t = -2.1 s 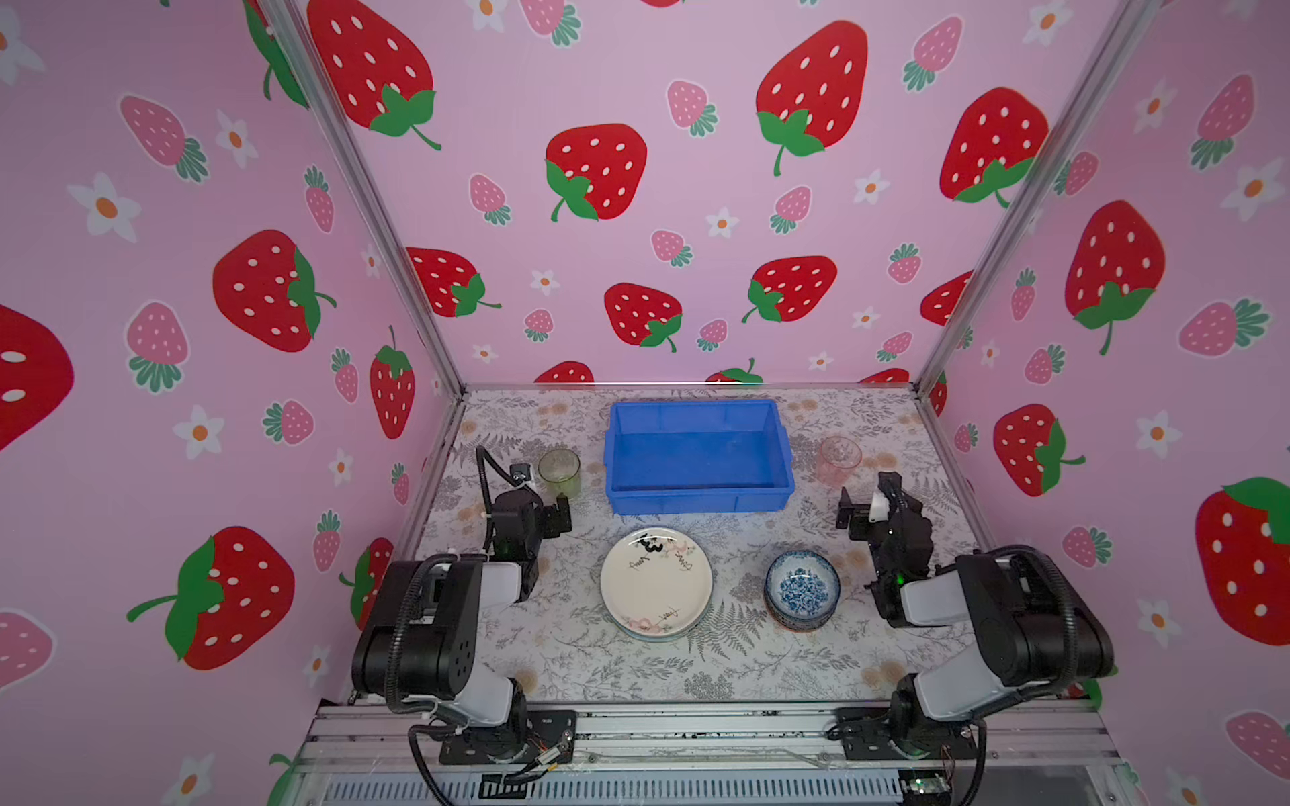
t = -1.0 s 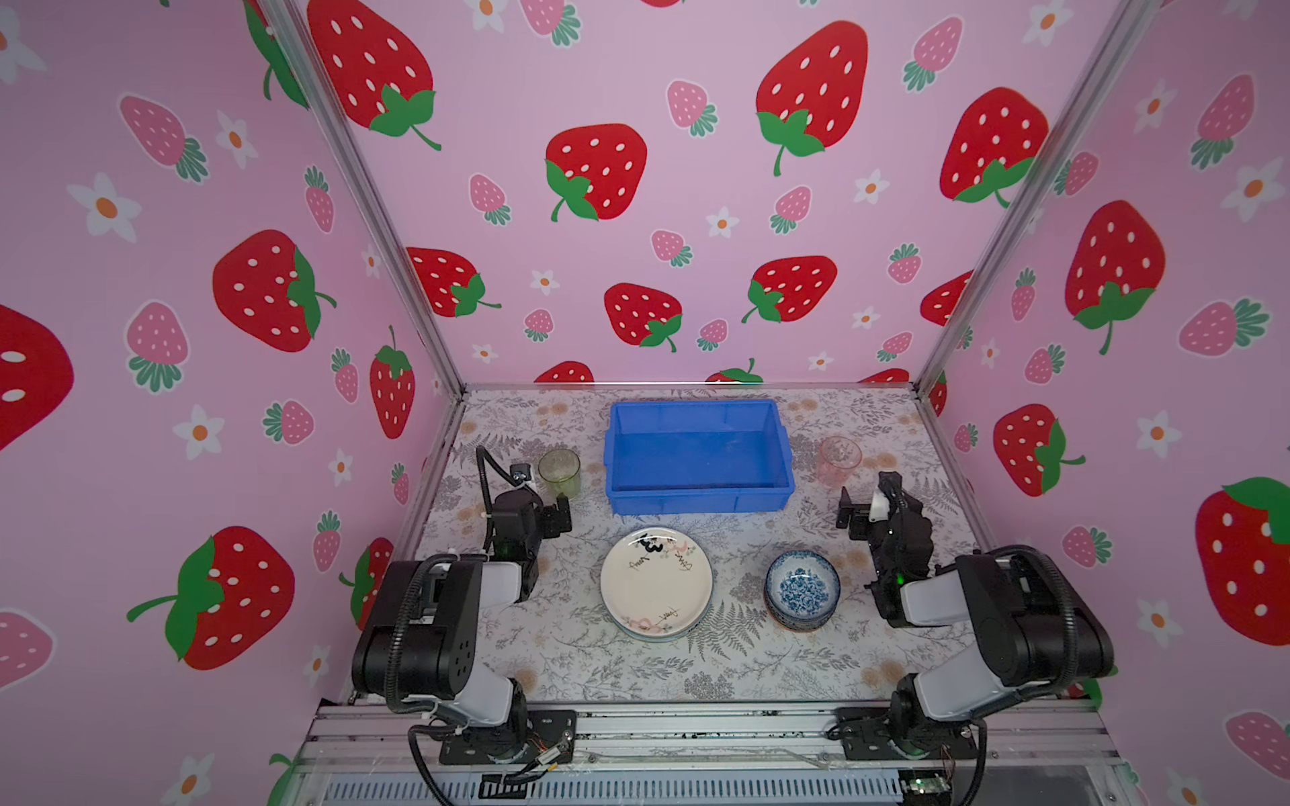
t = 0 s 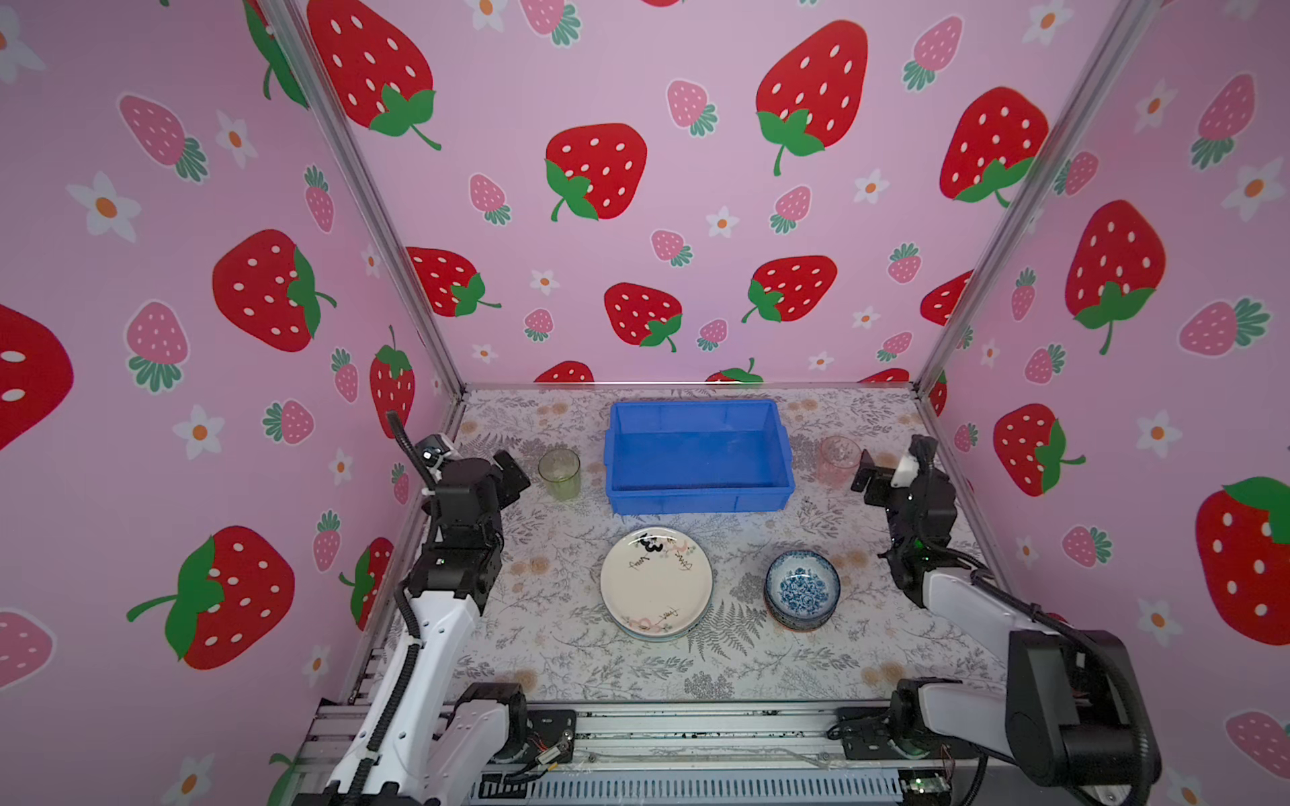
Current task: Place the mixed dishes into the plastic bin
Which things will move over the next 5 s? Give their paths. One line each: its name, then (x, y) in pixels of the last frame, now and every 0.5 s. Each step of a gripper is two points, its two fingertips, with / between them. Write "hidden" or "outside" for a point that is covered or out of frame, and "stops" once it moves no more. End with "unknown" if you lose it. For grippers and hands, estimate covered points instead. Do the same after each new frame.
robot's left gripper: (449, 484)/(498, 453) (480, 497)/(527, 468) (554, 536)/(595, 517) (581, 580)/(622, 561) (594, 580)/(632, 559) (595, 586)/(633, 564) (594, 593)/(631, 569) (598, 592)/(632, 566) (600, 594)/(629, 571) (599, 600)/(622, 579) (597, 603)/(622, 580)
robot's right gripper: (867, 450)/(918, 461) (845, 431)/(898, 438) (803, 469)/(852, 466) (739, 511)/(777, 499) (701, 556)/(735, 542) (686, 570)/(719, 556) (675, 578)/(707, 564) (674, 579)/(705, 565) (666, 579)/(696, 565) (663, 583)/(691, 570) (673, 568)/(706, 553)

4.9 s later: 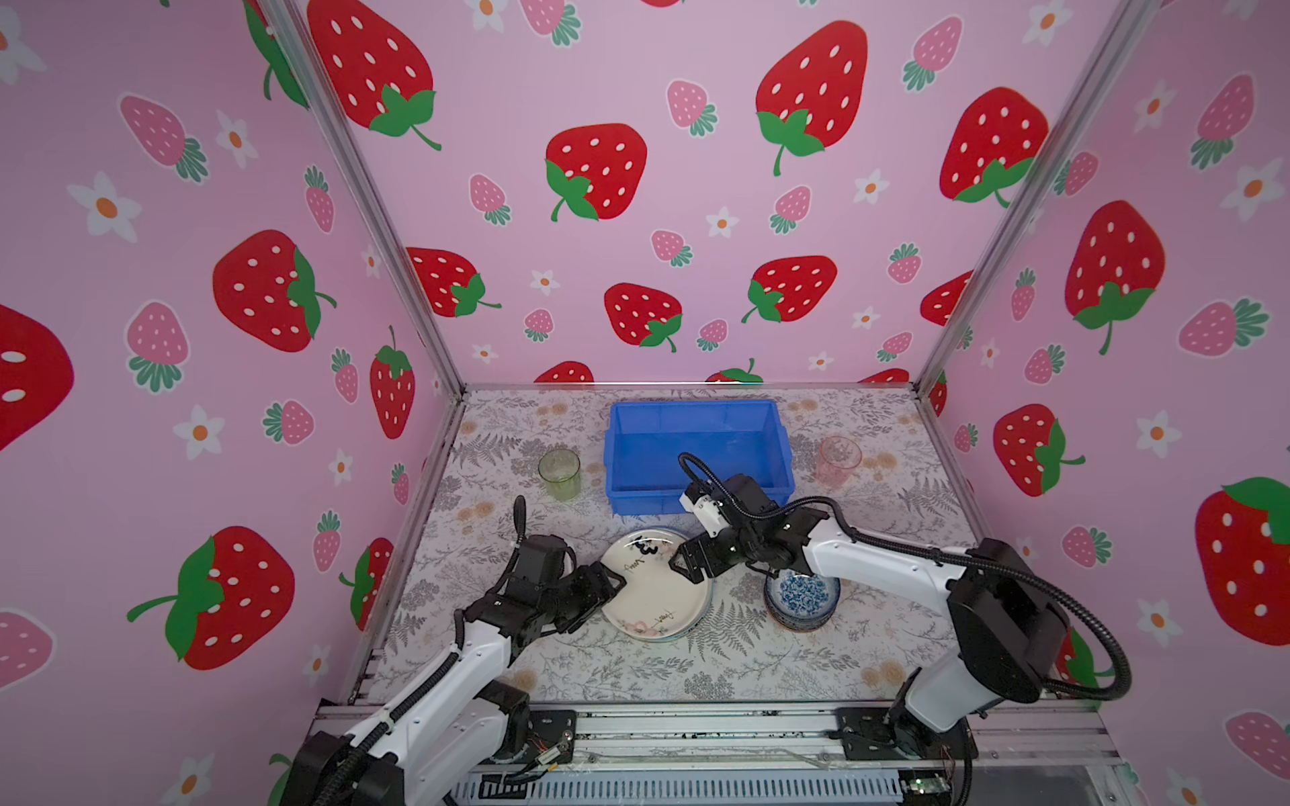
cream floral plate: (653, 582) (653, 582) (653, 582) (653, 582) (651, 582) (648, 579) (644, 573) (636, 565) (648, 536) (664, 525) (667, 524)
robot's left gripper: (598, 602)/(622, 580) (598, 603)/(623, 580) (600, 602)/(624, 579) (601, 598)/(625, 575) (600, 599)/(622, 579) (604, 594)/(615, 582) (607, 585)/(609, 582) (598, 577)/(600, 575) (607, 544)/(609, 542) (621, 526)/(622, 525) (623, 526)/(625, 524)
robot's right gripper: (671, 566)/(702, 551) (675, 571)/(708, 557) (672, 576)/(704, 563) (666, 583)/(698, 570) (662, 583)/(693, 572) (659, 581)/(690, 570) (659, 581)/(689, 570) (664, 578)/(695, 567) (693, 528)/(718, 524) (702, 525)/(713, 525) (705, 524)/(707, 524)

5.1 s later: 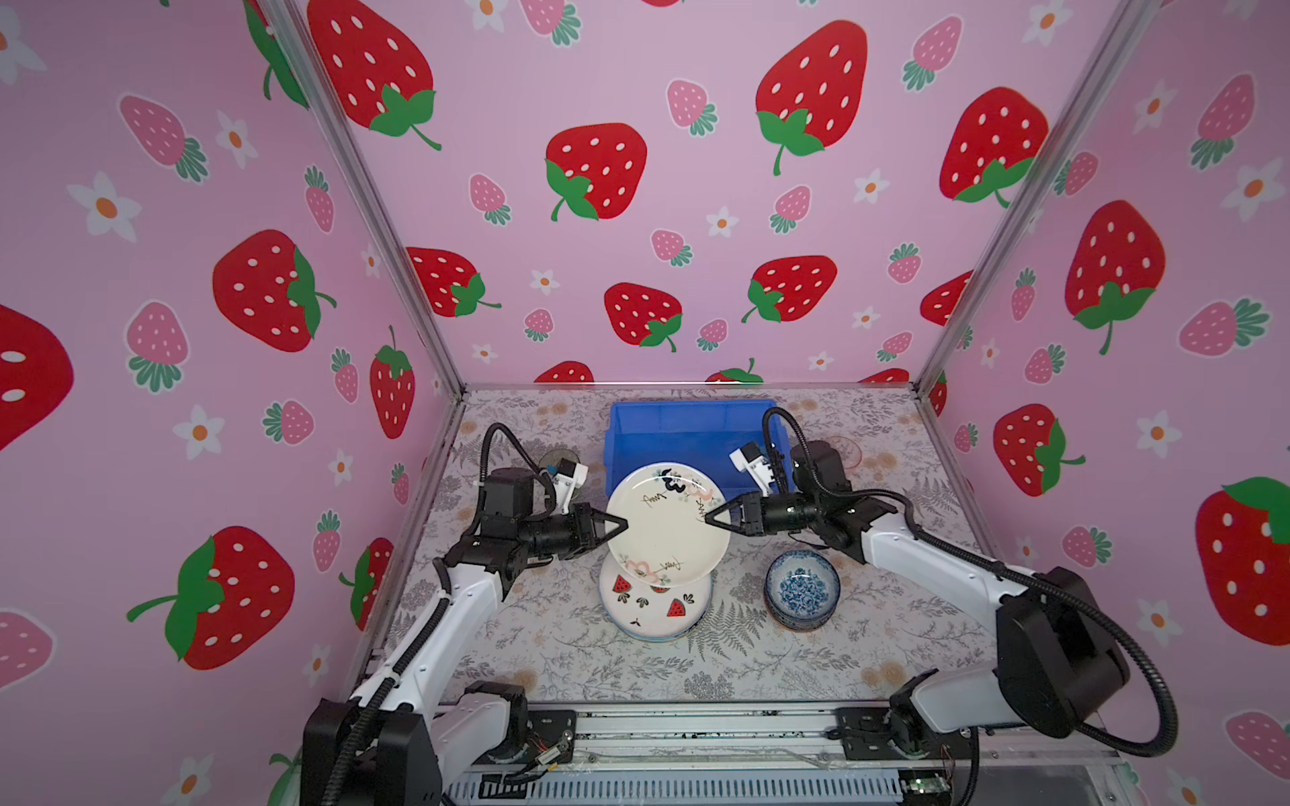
cream floral plate: (667, 524) (663, 524) (673, 455) (693, 439) (693, 449) stops
robot's left gripper: (623, 524)/(625, 523) (611, 518)/(630, 506) (580, 505)/(606, 489) (574, 503)/(600, 485) (575, 502)/(599, 484) (577, 502)/(599, 483) (577, 503)/(599, 484) (576, 506)/(599, 486) (565, 518)/(593, 495) (555, 539)/(587, 513) (555, 549)/(590, 520)
robot's right gripper: (705, 522)/(707, 522) (705, 518)/(706, 519) (713, 455)/(715, 456) (724, 443)/(726, 445) (722, 454)/(724, 456) (722, 457)/(723, 459) (719, 451)/(729, 458) (721, 454)/(735, 462) (717, 431)/(737, 436) (686, 487)/(725, 477) (704, 561)/(740, 548)

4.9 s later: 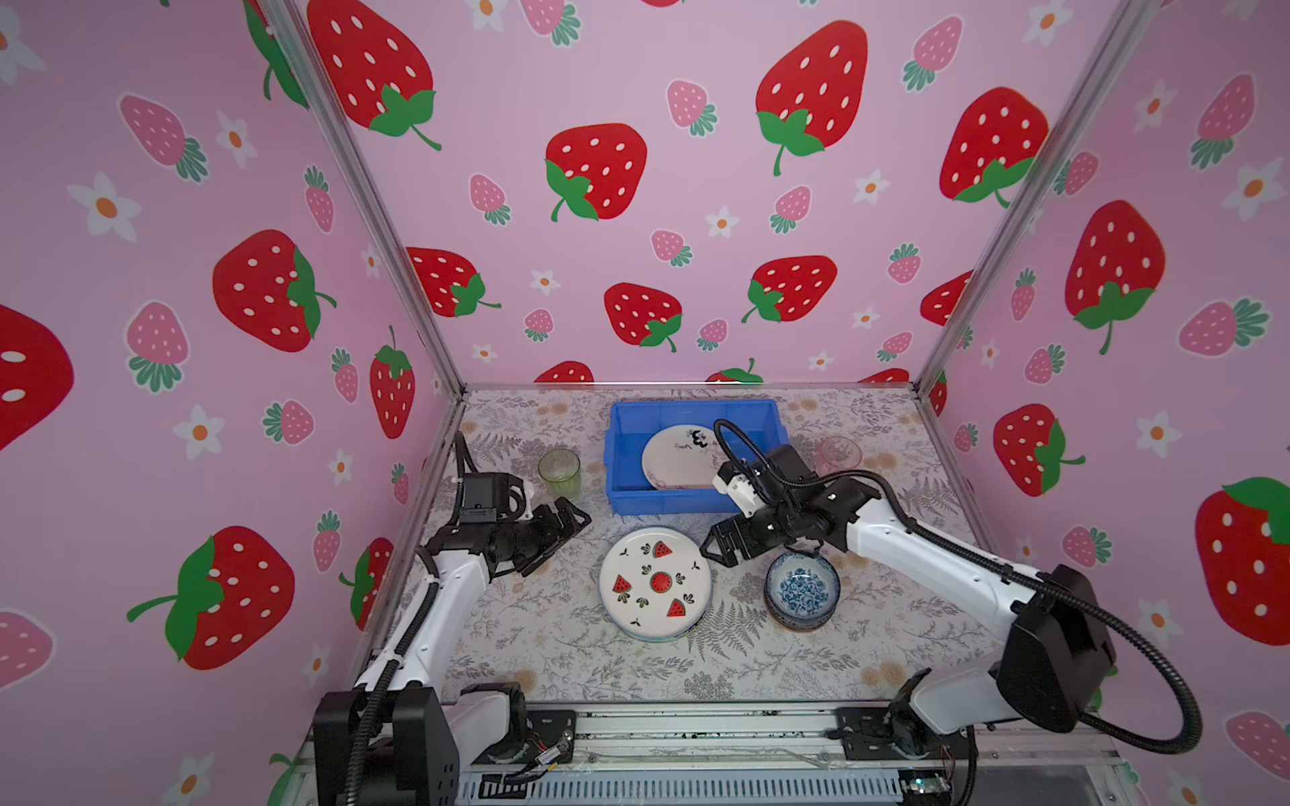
white watermelon-pattern plate: (657, 582) (657, 582) (657, 582) (656, 583) (653, 583) (649, 584) (647, 584) (647, 578) (647, 568) (647, 558) (681, 518)
robot's left gripper: (554, 547)/(588, 519) (583, 583)/(618, 557) (593, 588)/(628, 562) (597, 590)/(632, 565) (599, 592)/(633, 566) (600, 598)/(627, 576) (604, 591)/(620, 577) (608, 584)/(615, 578) (606, 573)/(609, 570) (607, 558)/(611, 556) (638, 512)/(640, 510)
robot's right gripper: (702, 553)/(738, 540) (697, 568)/(732, 558) (687, 573)/(722, 564) (679, 574)/(712, 564) (672, 578)/(704, 568) (666, 579)/(698, 569) (663, 581)/(695, 571) (658, 581)/(689, 571) (658, 580)/(689, 569) (683, 518)/(717, 512) (733, 511)/(761, 515)

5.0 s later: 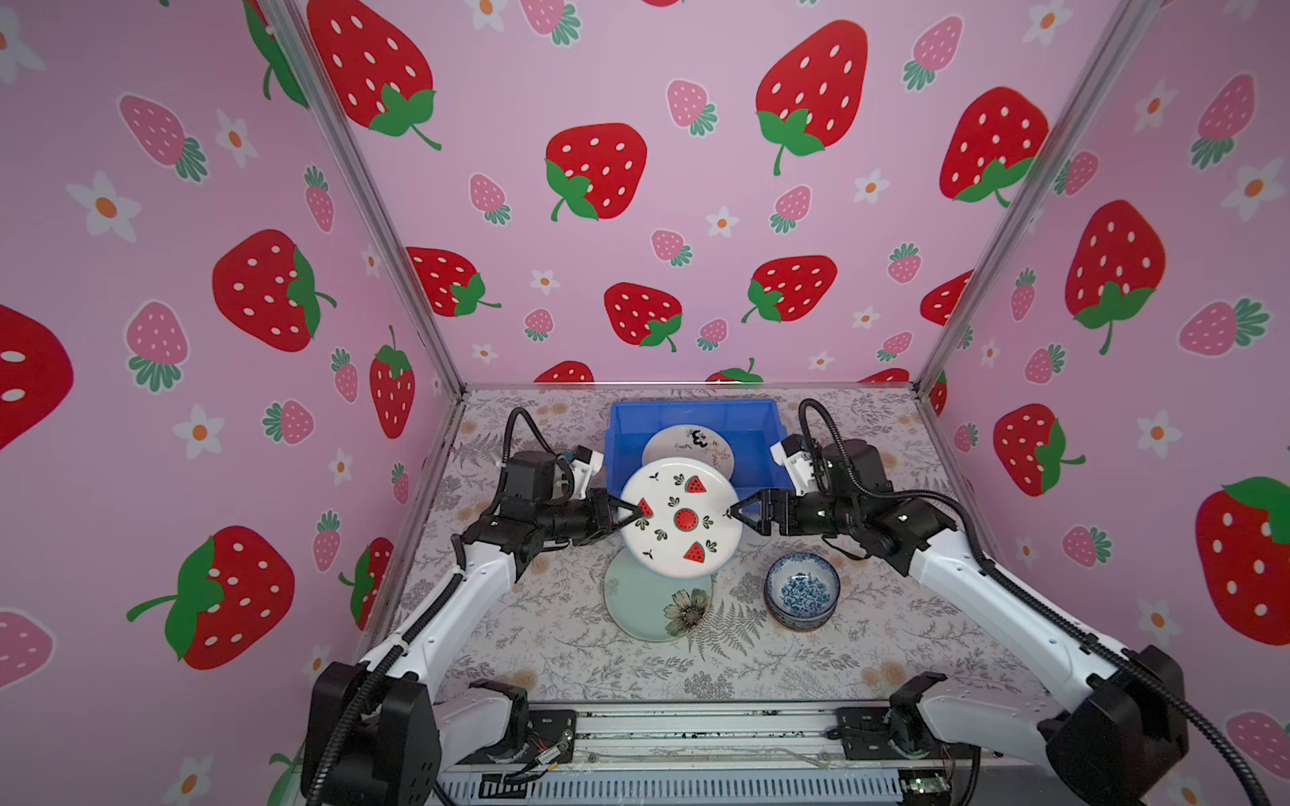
white watermelon-pattern plate: (681, 518) (703, 520) (707, 518) (706, 515) (705, 516) (709, 498) (709, 439) (701, 429) (695, 439) (687, 451) (689, 453)
robot's left gripper: (638, 512)/(640, 510) (660, 509)/(662, 507) (662, 507)/(665, 505) (663, 502)/(666, 501) (660, 502)/(675, 494) (621, 443)/(653, 434) (575, 442)/(615, 432) (563, 439)/(603, 427) stops
robot's right gripper: (733, 512)/(761, 515) (738, 505)/(753, 509) (743, 505)/(749, 508) (746, 502)/(748, 503) (745, 504)/(747, 505) (751, 486)/(753, 487) (747, 432)/(749, 434) (736, 423)/(738, 426) (726, 434)/(728, 436) (719, 446)/(721, 448) (717, 443)/(724, 449)

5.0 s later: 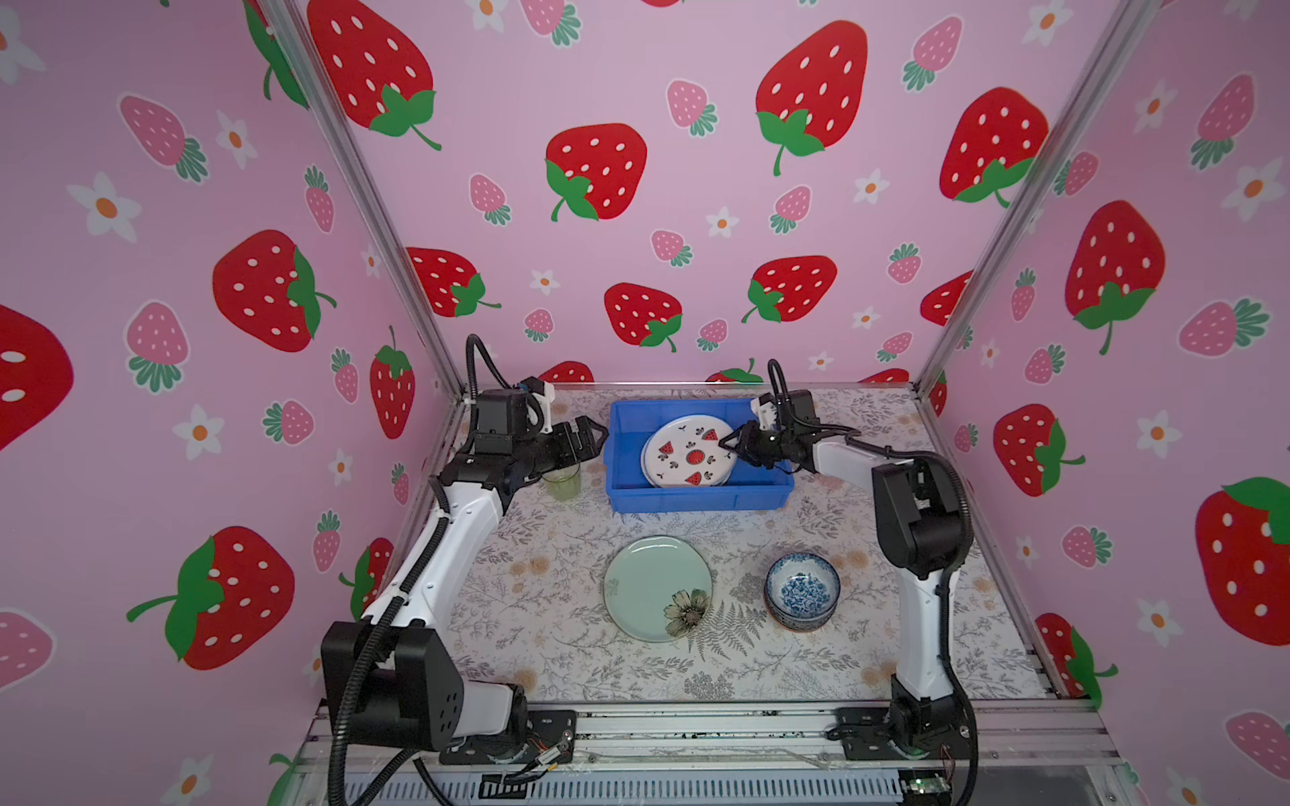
robot's left gripper: (565, 444)/(605, 431) (568, 446)/(607, 432) (569, 447)/(608, 433) (570, 451)/(608, 437) (571, 472)/(612, 457) (561, 573)/(600, 547) (585, 606)/(618, 580) (596, 604)/(628, 581) stops
robot's right gripper: (717, 443)/(724, 449) (718, 451)/(732, 459) (723, 446)/(740, 454) (723, 443)/(741, 450) (723, 433)/(745, 435) (699, 474)/(734, 468) (681, 523)/(713, 514) (681, 547)/(714, 535) (677, 574)/(712, 560) (672, 585)/(707, 572) (665, 590)/(700, 576)

